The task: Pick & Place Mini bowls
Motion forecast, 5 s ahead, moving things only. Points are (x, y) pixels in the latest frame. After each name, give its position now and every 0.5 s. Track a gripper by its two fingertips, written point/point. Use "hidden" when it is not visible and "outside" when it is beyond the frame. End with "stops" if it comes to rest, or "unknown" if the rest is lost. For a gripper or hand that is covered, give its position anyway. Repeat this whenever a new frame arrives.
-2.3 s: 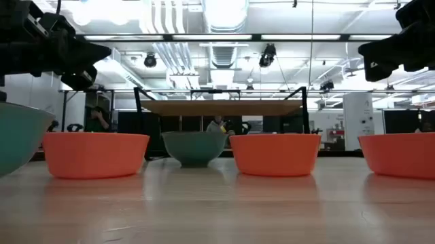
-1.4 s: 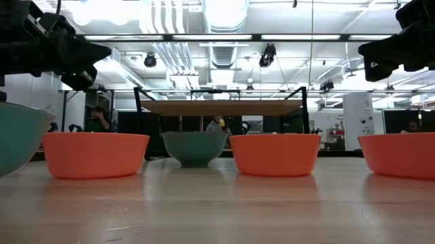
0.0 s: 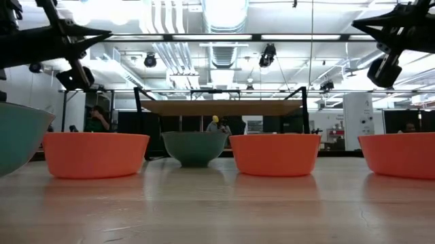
robot's left gripper: (111, 36)/(111, 36) (111, 51)/(111, 51) (113, 43)/(113, 43) (108, 21)/(108, 21) stops
robot's right gripper: (352, 25)/(352, 25) (356, 15)/(355, 17) (425, 12)/(427, 29) outside outside outside outside outside outside outside (328, 40)/(328, 40)

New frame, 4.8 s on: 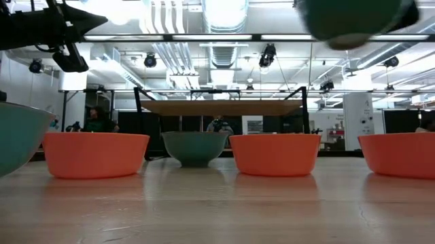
green mini bowl: (352, 12) (280, 53) (259, 80) (257, 90) stops
robot's right gripper: (364, 28)/(364, 28) (294, 59)/(294, 59) (269, 82)/(269, 82) (268, 91)/(268, 91) (273, 92)/(274, 92) (273, 91)/(275, 93) (273, 81)/(278, 85) (277, 37)/(279, 42) (311, 1)/(312, 8) (356, 39)/(357, 45) (403, 103)/(403, 105)

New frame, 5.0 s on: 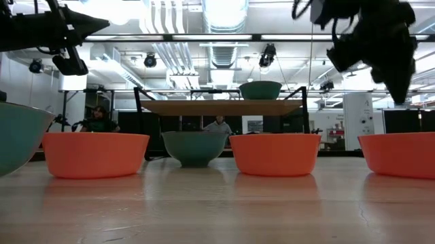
orange mini bowl: (415, 155) (415, 155) (414, 155) (414, 155) (402, 107) (384, 23) (374, 0) hidden hidden hidden hidden
robot's left gripper: (110, 25)/(110, 25) (110, 25)/(110, 25) (110, 25)/(110, 25) (112, 27)/(112, 27) (112, 10)/(109, 1) outside outside outside outside outside outside
robot's right gripper: (403, 103)/(403, 105) (419, 127)/(421, 131) (416, 140)/(419, 144) (428, 152)/(429, 152) (417, 123)/(417, 123) (409, 41)/(409, 41) outside outside outside outside outside

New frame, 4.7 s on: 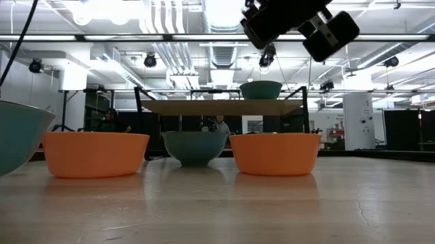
orange mini bowl: hidden hidden hidden hidden (178, 52) (174, 72) (180, 89) (184, 94) stops
robot's left gripper: outside outside outside outside (177, 37)/(177, 37) (178, 64)/(178, 64) (186, 86)/(186, 86) (190, 87)/(190, 87) (190, 85)/(190, 85) (191, 81)/(192, 80) (194, 47)/(197, 42)
robot's right gripper: outside outside outside (246, 3)/(259, 30) (235, 4)/(243, 31) outside/(239, 25) outside/(237, 25) outside/(234, 22) outside/(233, 23) outside/(232, 25) (270, 29)/(279, 55)

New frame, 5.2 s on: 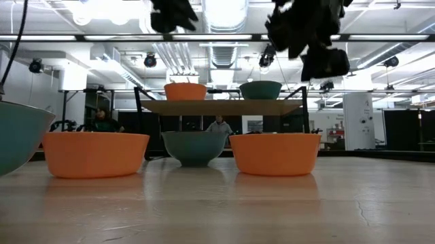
orange mini bowl: (275, 155) (275, 155) (278, 122) (283, 69) hidden hidden hidden hidden hidden hidden (175, 46)
robot's left gripper: (193, 26)/(195, 18) outside outside outside outside outside outside outside outside outside (169, 17)/(169, 17)
robot's right gripper: (294, 62)/(304, 82) (309, 113)/(325, 125) (307, 142)/(321, 150) (313, 128)/(313, 128) outside outside outside outside outside outside/(246, 7) (223, 3)/(233, 32)

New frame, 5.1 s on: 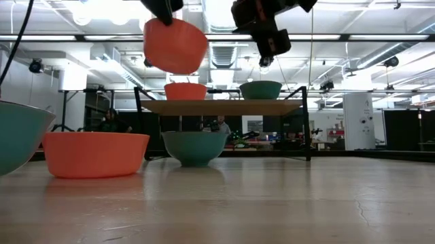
orange mini bowl: (175, 46) (176, 50) (185, 68) (186, 77) (186, 84) (186, 90) stops
robot's left gripper: (169, 25)/(169, 25) (182, 38)/(182, 38) (193, 57)/(193, 57) (193, 69)/(193, 69) (196, 78)/(196, 78) (194, 77)/(198, 76) (193, 45)/(196, 40) (184, 4)/outside outside stops
robot's right gripper: outside/(234, 28) outside/(235, 18) outside/(233, 19) outside/(232, 16) outside/(232, 16) outside/(232, 16) outside/(228, 23) (219, 49)/(216, 68) (216, 115)/(211, 119) (209, 134)/(203, 131) (211, 143)/(207, 140)

